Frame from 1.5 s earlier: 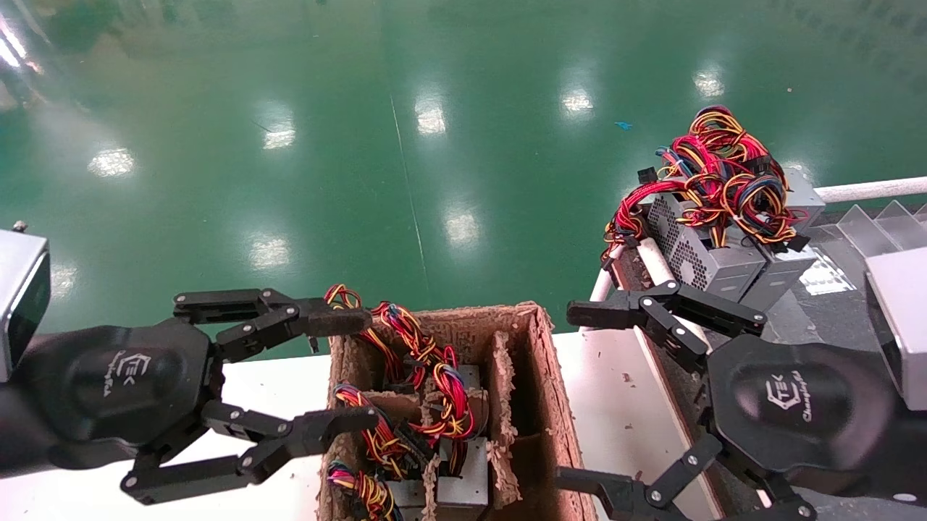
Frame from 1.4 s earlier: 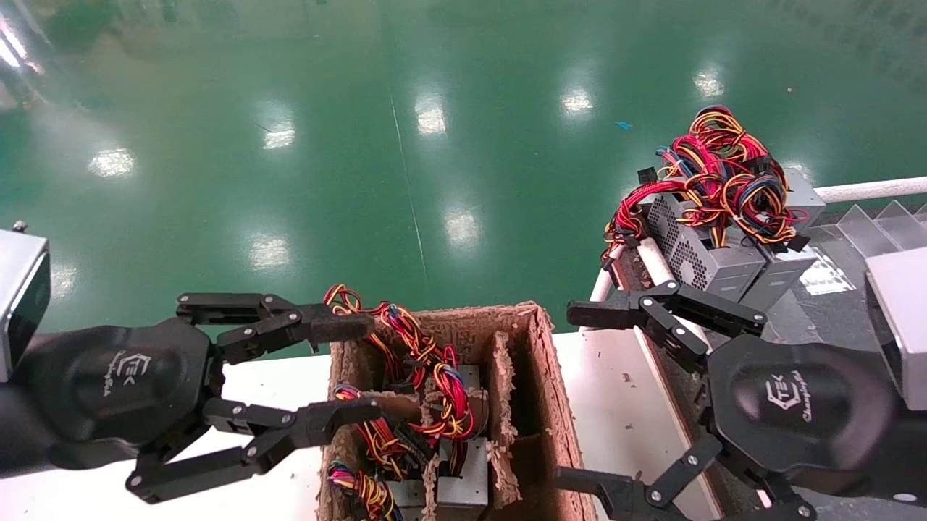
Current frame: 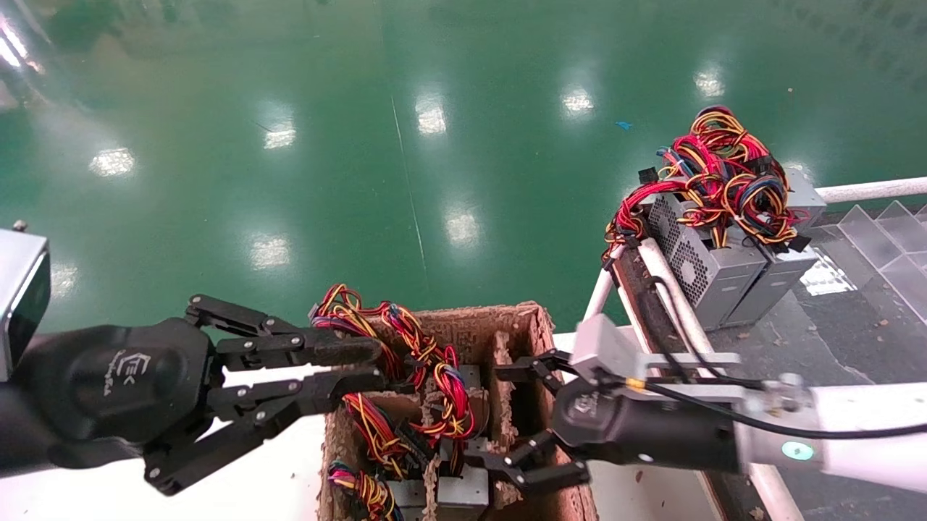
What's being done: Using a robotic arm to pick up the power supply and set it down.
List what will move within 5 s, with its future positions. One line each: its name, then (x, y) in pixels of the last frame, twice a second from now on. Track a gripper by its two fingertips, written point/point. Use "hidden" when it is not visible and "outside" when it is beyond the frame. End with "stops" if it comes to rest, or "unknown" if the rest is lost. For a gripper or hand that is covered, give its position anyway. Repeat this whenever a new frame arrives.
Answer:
gray power supply with colored cables: (458, 469) (458, 469) (458, 467) (459, 460) (501, 331) (729, 58) (770, 142) (812, 226) (827, 264) (810, 249) (807, 253)
robot's left gripper: (383, 371)/(382, 357) (380, 395)/(377, 337) (368, 432)/(362, 310) (357, 452)/(352, 298) stops
robot's right gripper: (490, 455)/(509, 385) (457, 439)/(478, 385) (450, 432)/(463, 401) (457, 402)/(462, 390) (535, 221)/(539, 213) outside outside outside (903, 148)/(911, 143) (884, 131)/(892, 127) (910, 117)/(926, 112)

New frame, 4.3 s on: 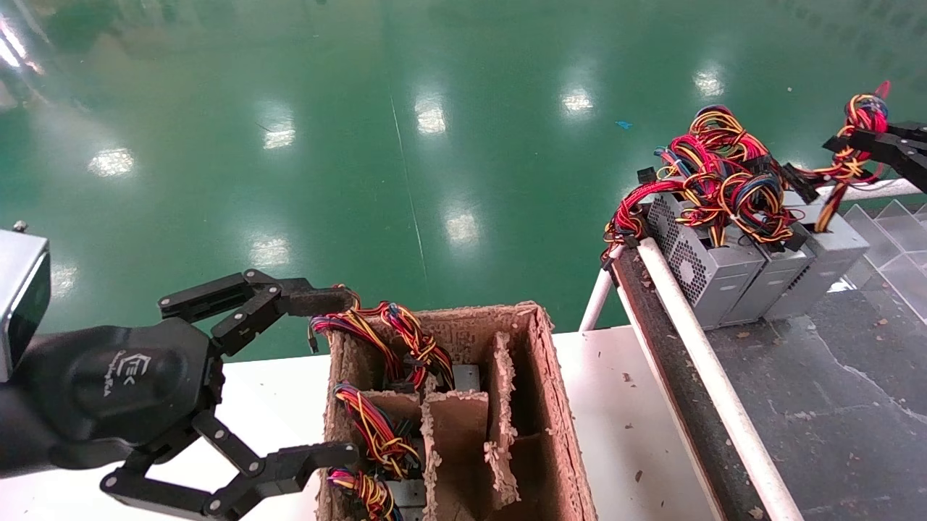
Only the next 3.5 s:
robot's right gripper: (881, 140)/(889, 136) (904, 122)/(915, 118) (901, 108)/outside (831, 122)/(876, 95) (742, 180)/(782, 131) (651, 293)/(674, 217) (587, 480)/(589, 352) (583, 501)/(584, 365)

